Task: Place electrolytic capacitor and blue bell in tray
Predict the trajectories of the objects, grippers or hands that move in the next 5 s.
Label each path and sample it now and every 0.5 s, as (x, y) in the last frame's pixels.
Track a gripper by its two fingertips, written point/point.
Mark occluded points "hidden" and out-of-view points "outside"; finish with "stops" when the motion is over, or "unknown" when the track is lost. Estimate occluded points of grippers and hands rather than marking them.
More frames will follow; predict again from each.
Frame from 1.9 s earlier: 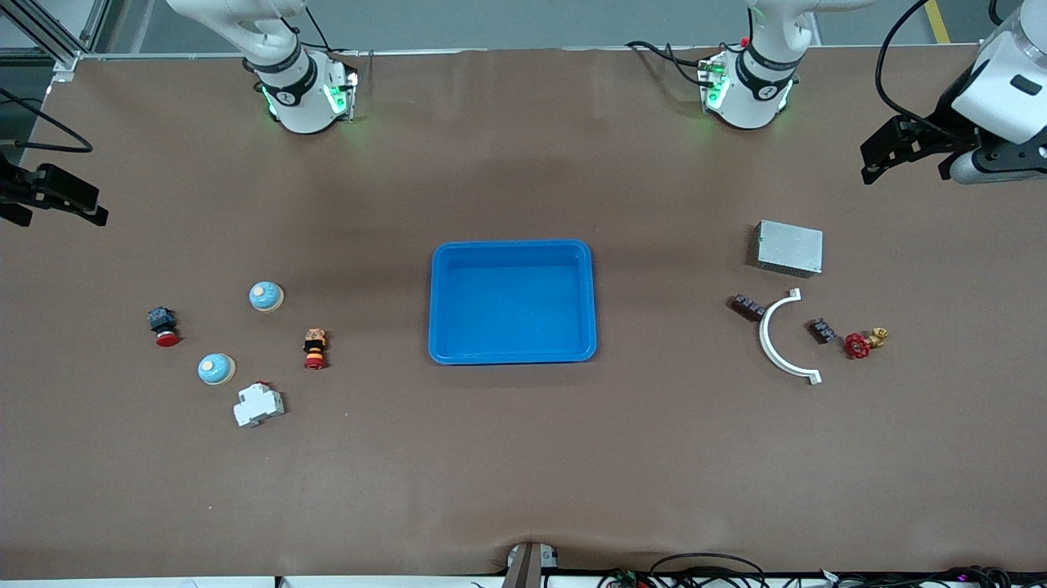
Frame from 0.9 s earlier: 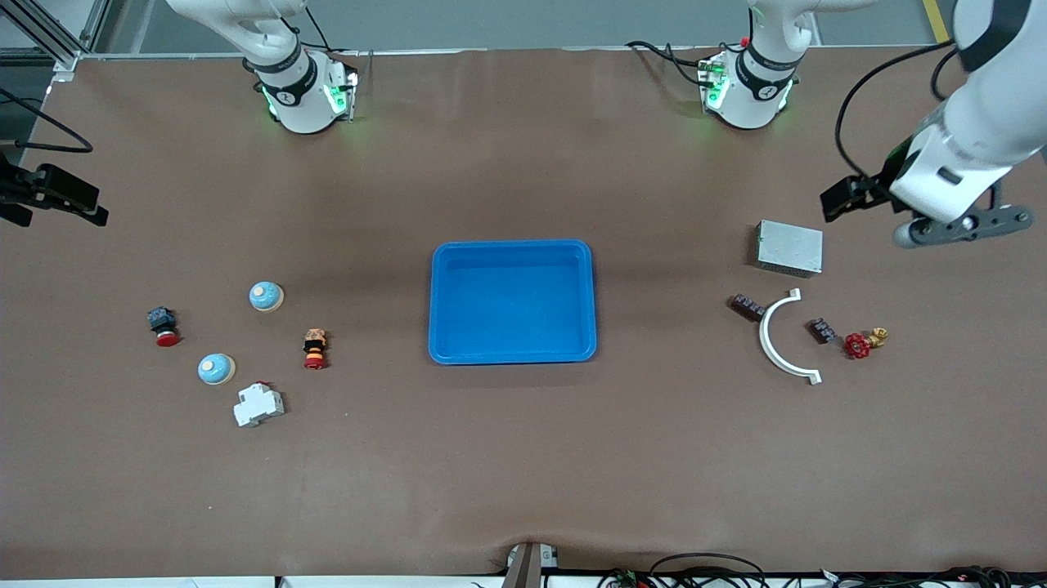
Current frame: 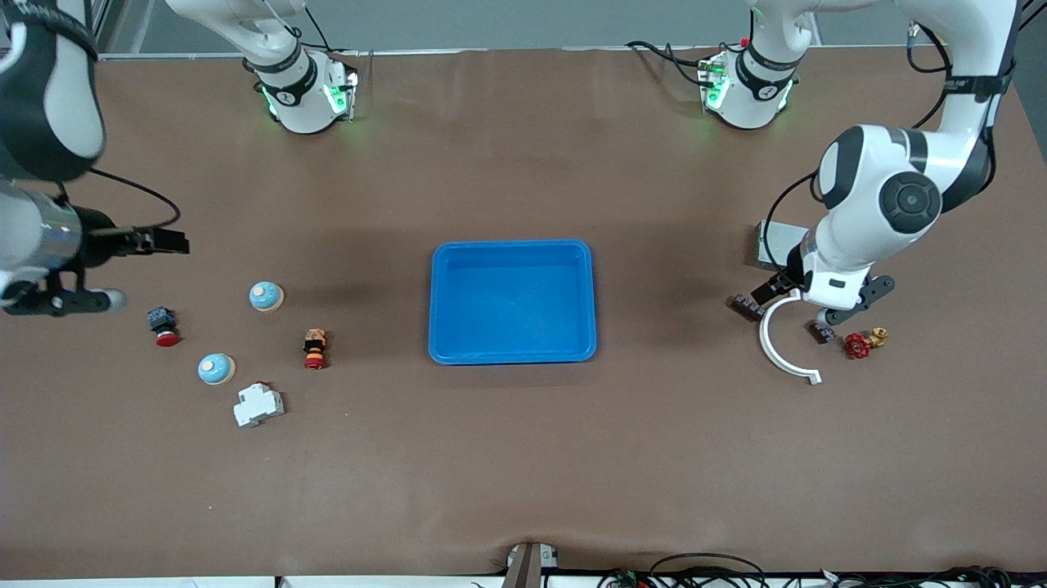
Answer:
blue bell: (265, 296) (265, 296) (265, 296) (265, 296) (265, 296) (265, 292) (304, 277) (379, 253) (457, 255) (468, 270) (469, 271)
black electrolytic capacitor: (746, 305) (746, 305) (746, 305) (746, 305) (733, 309) (669, 302) (600, 289) (557, 278) stops
robot's left gripper: (759, 299)/(796, 275) (745, 314)/(767, 289) (735, 324)/(755, 300) (735, 317)/(749, 301) (732, 319)/(739, 308) (665, 315)/(672, 304) (580, 295)/(586, 283) (551, 283)/(557, 271) (558, 296)/(573, 259) (663, 319)/(682, 276) (770, 336)/(796, 298)
robot's right gripper: (130, 251)/(188, 248) (199, 280)/(246, 278) (224, 271)/(267, 270) (237, 284)/(278, 284) (241, 294)/(281, 294) (251, 296)/(279, 295) (239, 283)/(270, 280) (364, 247)/(396, 252) (452, 249)/(481, 255) (455, 265)/(482, 271) (454, 266)/(487, 273)

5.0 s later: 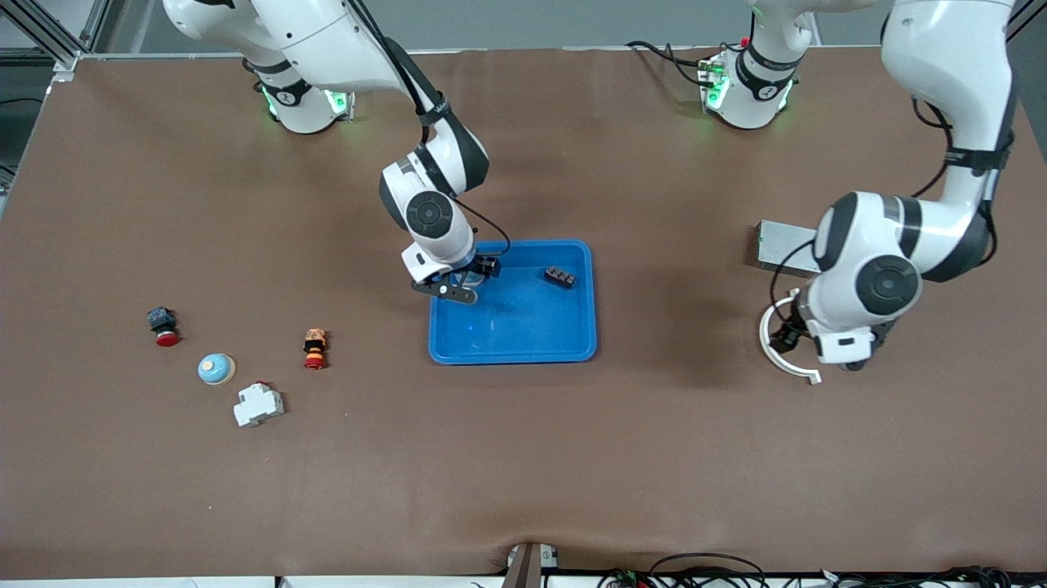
blue bell: (216, 369) (216, 369) (216, 369) (216, 369) (217, 369) (220, 368) (225, 365) (231, 362) (311, 336) (409, 304) (453, 310)
black electrolytic capacitor: hidden (821, 330) (821, 330) (821, 330) (818, 332) (784, 334) (711, 332) (638, 330) (596, 329) (562, 327) (556, 325)
robot's left gripper: (777, 337)/(803, 299) (817, 334)/(847, 301) (823, 335)/(847, 310) (817, 334)/(831, 320) (820, 336)/(831, 325) (787, 338)/(797, 325) (707, 340)/(714, 325) (628, 327)/(632, 311) (581, 323)/(584, 307) (557, 327)/(560, 312) (571, 358)/(580, 316)
robot's right gripper: (454, 266)/(488, 273) (440, 253)/(484, 260) (283, 302)/(333, 290) (202, 356)/(245, 327) (177, 383)/(209, 347) (197, 384)/(226, 349) (206, 386)/(233, 353) (218, 379)/(238, 355) (279, 326)/(307, 308) (391, 299)/(424, 295) (437, 309)/(467, 308)

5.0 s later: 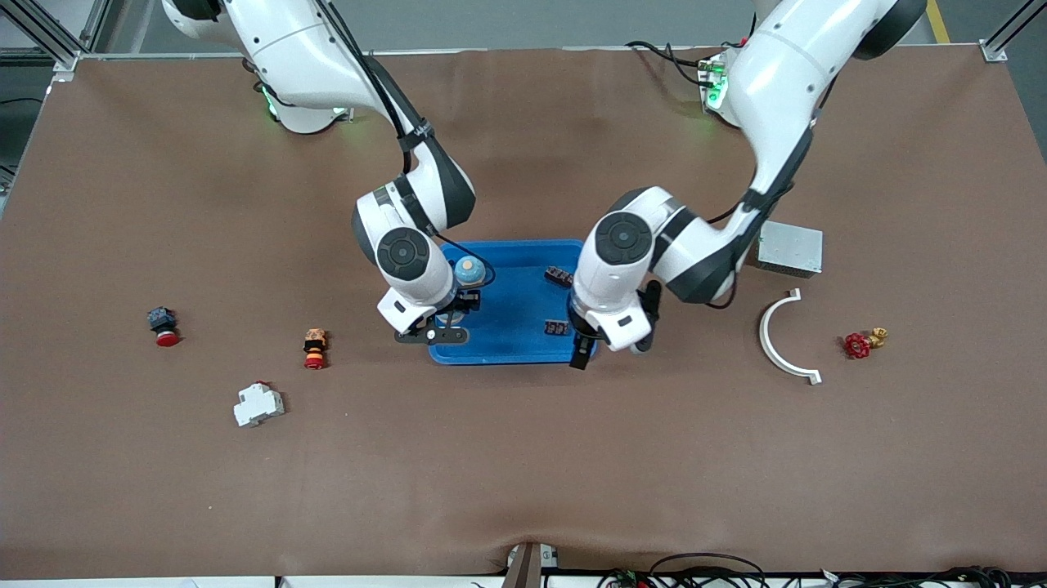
robot's left gripper: (576, 359)/(585, 317) (686, 379)/(710, 336) (764, 351)/(810, 317) (832, 332)/(888, 304) (880, 277)/(944, 255) (897, 224)/(965, 205) (914, 193)/(986, 183) (904, 188)/(977, 180) (877, 180)/(947, 175) stops
robot's right gripper: (437, 309)/(467, 309) (448, 309)/(477, 310) (457, 309)/(485, 309) (449, 301)/(491, 301) (379, 234)/(430, 229) (224, 208)/(278, 202) (92, 251)/(150, 251) (45, 268)/(111, 268) (48, 246)/(115, 246) (35, 233)/(104, 233) (39, 229)/(106, 229)

